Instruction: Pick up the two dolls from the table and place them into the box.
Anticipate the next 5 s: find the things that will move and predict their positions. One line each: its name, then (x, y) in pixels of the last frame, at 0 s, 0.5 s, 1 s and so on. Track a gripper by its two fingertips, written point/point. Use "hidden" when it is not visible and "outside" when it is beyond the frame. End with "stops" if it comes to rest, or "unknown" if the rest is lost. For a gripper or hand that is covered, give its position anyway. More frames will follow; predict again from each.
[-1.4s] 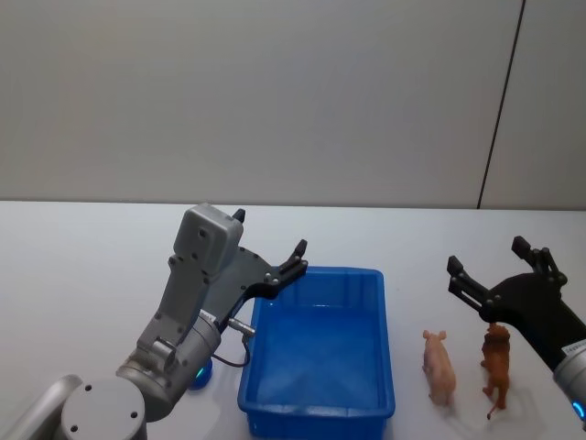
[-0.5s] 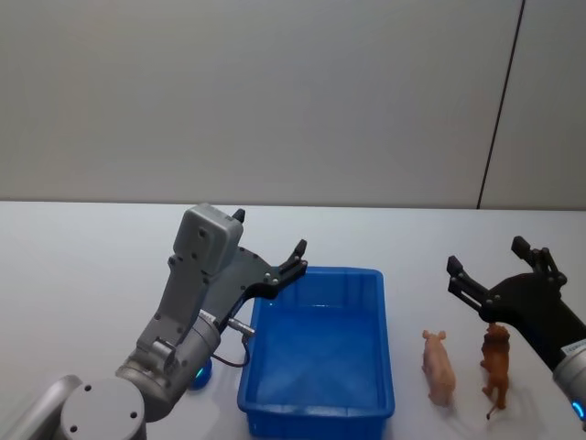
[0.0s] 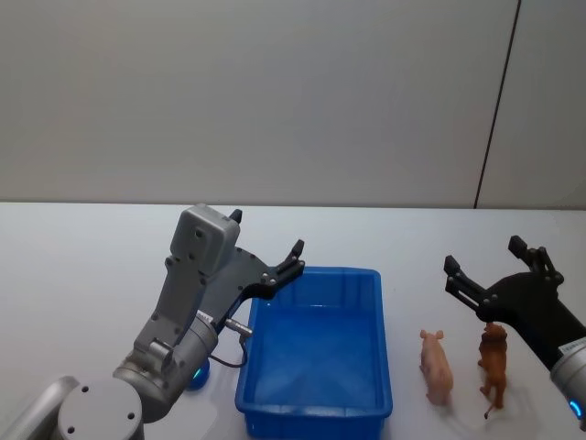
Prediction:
brown toy lion: (495, 365) (495, 365) (495, 365) (495, 365) (495, 365) (495, 365) (494, 360) (493, 355) (489, 322) (469, 289) (414, 287)
robot's right gripper: (448, 259)/(509, 239) (448, 259)/(509, 239) (452, 265)/(513, 246) (472, 296)/(533, 284) (477, 338)/(537, 330) (470, 358)/(530, 353) (468, 367)/(512, 364) (479, 367)/(498, 366) (486, 338)/(505, 337) (460, 301)/(479, 297) (406, 289)/(423, 283)

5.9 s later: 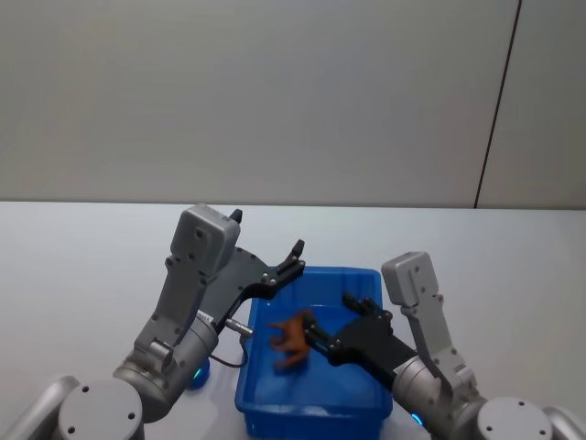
pink toy pig: hidden hidden (438, 368) (438, 368) (438, 368) (438, 362) (439, 348) (431, 330) (388, 319) (336, 357) (337, 362)
robot's right gripper: (305, 315)/(340, 296) (321, 314)/(372, 292) (376, 313)/(431, 297) (414, 336)/(471, 325) (408, 358)/(465, 348) (408, 371)/(450, 364) (424, 369)/(446, 366) (418, 338)/(440, 334) (376, 319)/(397, 312) (313, 323)/(346, 309) (307, 323)/(360, 302)

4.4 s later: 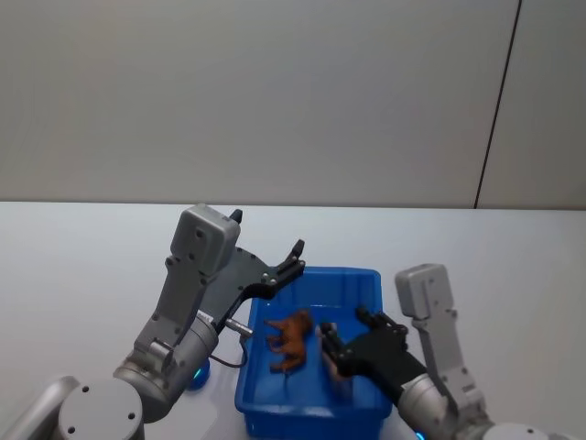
pink toy pig: (335, 356) (337, 361) (339, 366) stops
robot's left gripper: (236, 212)/(294, 240) (236, 212)/(294, 240) (236, 212)/(294, 240) (236, 212)/(294, 240) (230, 216)/(289, 243) (208, 241)/(267, 260) (181, 276)/(238, 290) (161, 305)/(218, 316) (155, 328)/(210, 338) (158, 337)/(211, 346) (170, 345)/(205, 351)
robot's right gripper: (323, 321)/(351, 309) (303, 325)/(355, 304) (346, 313)/(402, 298) (407, 314)/(465, 306) (428, 316)/(489, 310) (435, 317)/(496, 311) stops

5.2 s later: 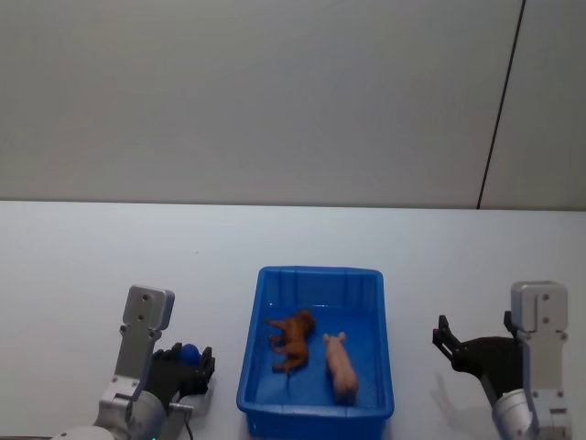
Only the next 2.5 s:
rounded blue toy: (191, 368) (200, 343) (209, 318) (231, 317) (274, 351) (309, 379)
robot's left gripper: (175, 348)/(200, 352) (180, 341)/(194, 343) (192, 305)/(202, 307) (228, 274)/(237, 277) (271, 263)/(289, 273) (308, 259)/(344, 287)

